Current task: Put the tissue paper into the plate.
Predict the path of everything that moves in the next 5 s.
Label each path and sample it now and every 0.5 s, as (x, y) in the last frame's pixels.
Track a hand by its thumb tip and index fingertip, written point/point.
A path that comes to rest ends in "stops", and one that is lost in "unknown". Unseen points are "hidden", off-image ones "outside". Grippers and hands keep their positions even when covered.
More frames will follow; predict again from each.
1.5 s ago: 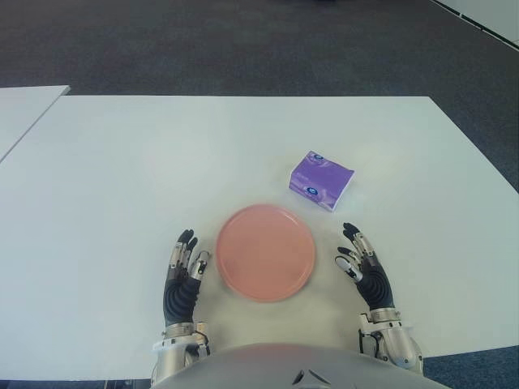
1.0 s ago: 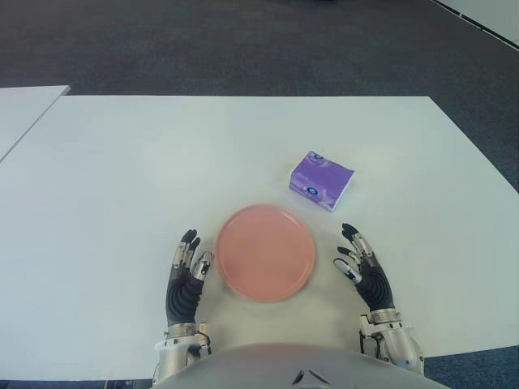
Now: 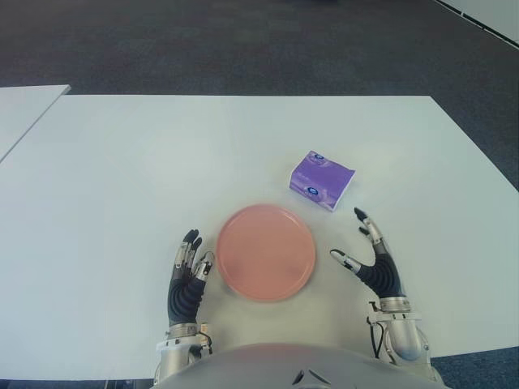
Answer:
right robot hand: (331, 252)/(355, 208) (324, 238)/(347, 190) (317, 225)/(339, 171) (308, 216)/(326, 163) (303, 211)/(318, 161) (301, 208)/(314, 160) (300, 208)/(313, 160) (302, 206)/(315, 160) (305, 204)/(318, 159) (307, 199)/(319, 155) (308, 197)/(319, 154)

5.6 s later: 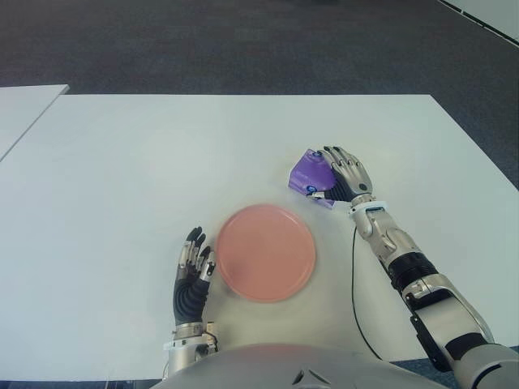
purple tissue pack: (320, 178) (319, 179) (317, 180) (314, 180) (313, 180) (310, 178) (309, 177) stops
left robot hand: (209, 247)/(196, 229) (210, 250)/(196, 230) (211, 253)/(195, 232) (211, 258)/(193, 236) (209, 262)/(190, 239) (209, 263)/(189, 241) (207, 263)/(188, 241) stops
right robot hand: (307, 194)/(318, 152) (305, 196)/(315, 154) (302, 198)/(313, 156) (298, 199)/(309, 157) (297, 198)/(307, 157) (294, 196)/(304, 155) stops

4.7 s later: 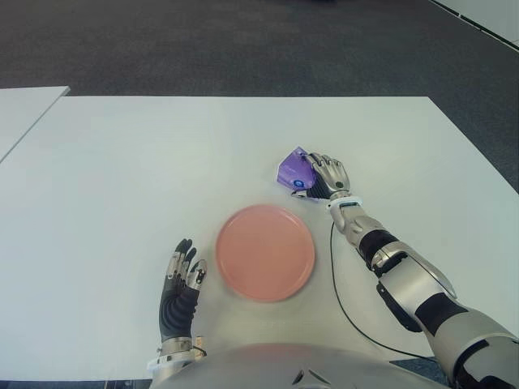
purple tissue pack: (307, 175) (307, 175) (307, 175) (309, 176) (314, 176) (314, 173) (305, 176) (294, 184) (281, 207) (270, 232) (265, 241)
left robot hand: (204, 260)/(184, 240) (204, 262)/(185, 241) (203, 262)/(183, 242) (203, 262)/(183, 242) (203, 261)/(183, 241) (206, 264)/(183, 242) (210, 268)/(183, 242) stops
right robot hand: (292, 194)/(302, 155) (292, 194)/(302, 155) (293, 194)/(303, 155) (295, 194)/(306, 155) (304, 195)/(311, 157) (304, 193)/(311, 153) (297, 199)/(302, 156) (287, 210)/(290, 163) (277, 235)/(274, 184) (269, 260)/(261, 208) (265, 270)/(256, 217)

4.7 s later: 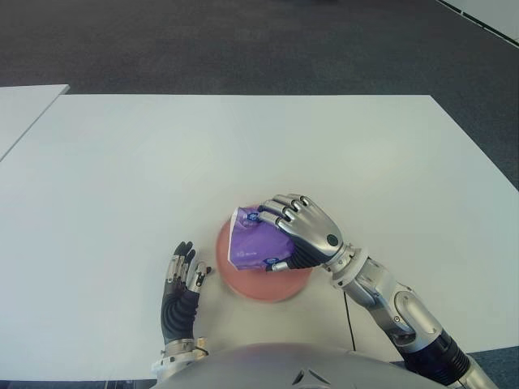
purple tissue pack: (267, 239) (264, 242) (261, 244) (259, 249) (263, 259) (265, 262) (270, 259) (275, 256) (278, 251) stops
left robot hand: (209, 269)/(182, 242) (209, 269)/(182, 242) (209, 268)/(182, 242) (209, 267)/(182, 242) (208, 263)/(184, 239) (208, 259)/(185, 236) stops
right robot hand: (267, 268)/(258, 216) (263, 271)/(255, 219) (259, 274)/(252, 222) (257, 278)/(250, 227) (261, 295)/(243, 224) (264, 304)/(242, 227) (267, 302)/(247, 225) (268, 298)/(249, 223) (267, 292)/(251, 220) (268, 282)/(256, 213) (271, 268)/(265, 203)

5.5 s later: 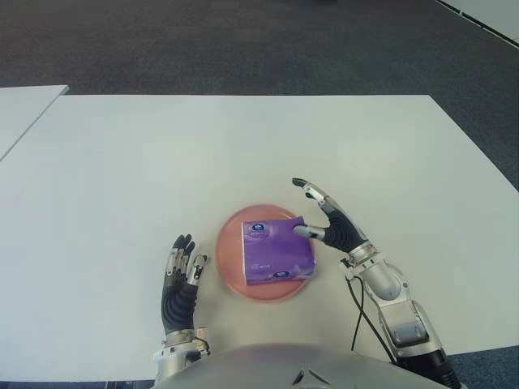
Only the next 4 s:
left robot hand: (205, 257)/(182, 236) (205, 257)/(182, 236) (204, 255)/(182, 235) (202, 253)/(182, 233) (200, 250)/(182, 231) (200, 245)/(183, 227) (200, 242)/(183, 224) stops
right robot hand: (294, 229)/(293, 180) (329, 210)/(329, 189) (329, 222)/(328, 203) (332, 224)/(327, 206) (334, 227)/(326, 209) (332, 229)/(323, 210) (327, 228)/(323, 208) stops

